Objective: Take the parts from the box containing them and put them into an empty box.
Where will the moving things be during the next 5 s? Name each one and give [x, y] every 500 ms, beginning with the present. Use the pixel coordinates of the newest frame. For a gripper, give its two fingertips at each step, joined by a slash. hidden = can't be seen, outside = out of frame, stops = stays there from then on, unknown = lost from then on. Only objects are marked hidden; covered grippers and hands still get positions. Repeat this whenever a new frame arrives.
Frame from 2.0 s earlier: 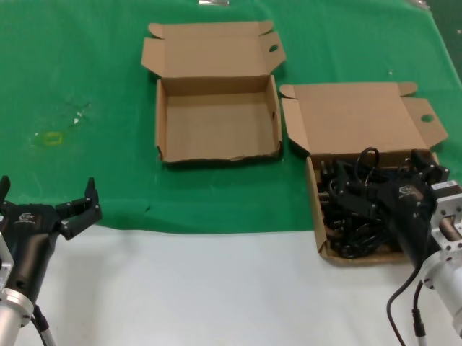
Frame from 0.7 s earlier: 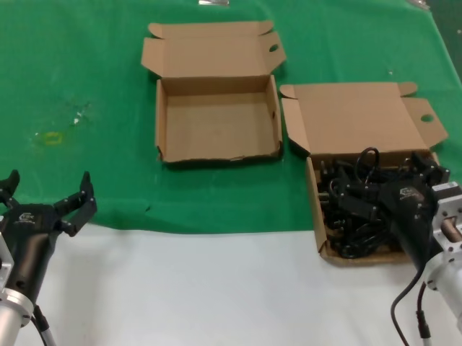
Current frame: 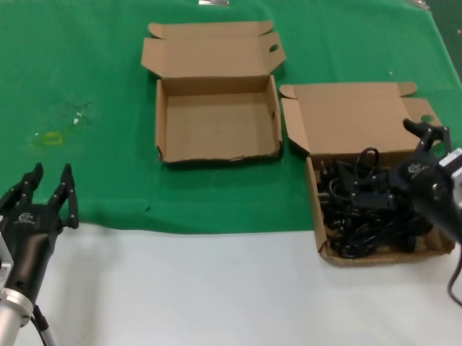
bundled black power cord: [375, 185] [375, 185] [375, 185] [375, 185] [375, 185] [373, 181] [362, 161] [351, 141] [308, 128] [245, 118] [222, 112]
robot's left gripper: [32, 173]/[66, 172] [44, 171]/[55, 171] stops
robot's right gripper: [345, 169]/[406, 125] [349, 196]/[382, 129] [386, 223]/[383, 151] [391, 218]/[379, 150] [387, 216]/[377, 159] [383, 209]/[376, 170] [378, 197]/[376, 182] [368, 162]/[367, 152] [298, 129]/[299, 119] [231, 125]/[231, 114] [216, 120]/[216, 110]

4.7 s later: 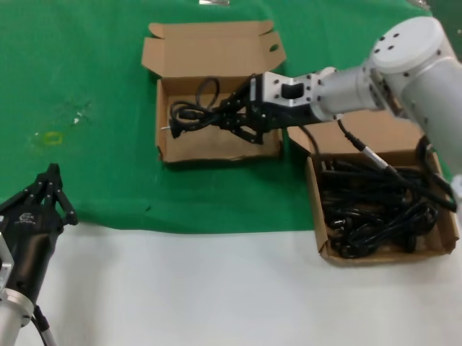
bundled black power cord: [219, 114] [223, 110] [225, 114] [226, 122] stops
robot's left gripper: [47, 171]/[52, 171] [47, 171]/[52, 171] [47, 171]/[52, 171] [47, 171]/[52, 171] [47, 171]/[52, 171] [47, 171]/[52, 171] [44, 171]/[55, 171] [30, 174]/[68, 173] [15, 178]/[79, 177] [4, 183]/[86, 181] [3, 184]/[87, 181]
robot's right gripper: [218, 121]/[218, 111] [220, 119]/[221, 110] [222, 117]/[223, 107] [223, 119]/[224, 105] [220, 108]/[226, 73] [222, 105]/[234, 52] [206, 139]/[229, 80] [201, 163]/[238, 111] [223, 171]/[272, 131] [270, 172]/[328, 145] [334, 169]/[402, 153]

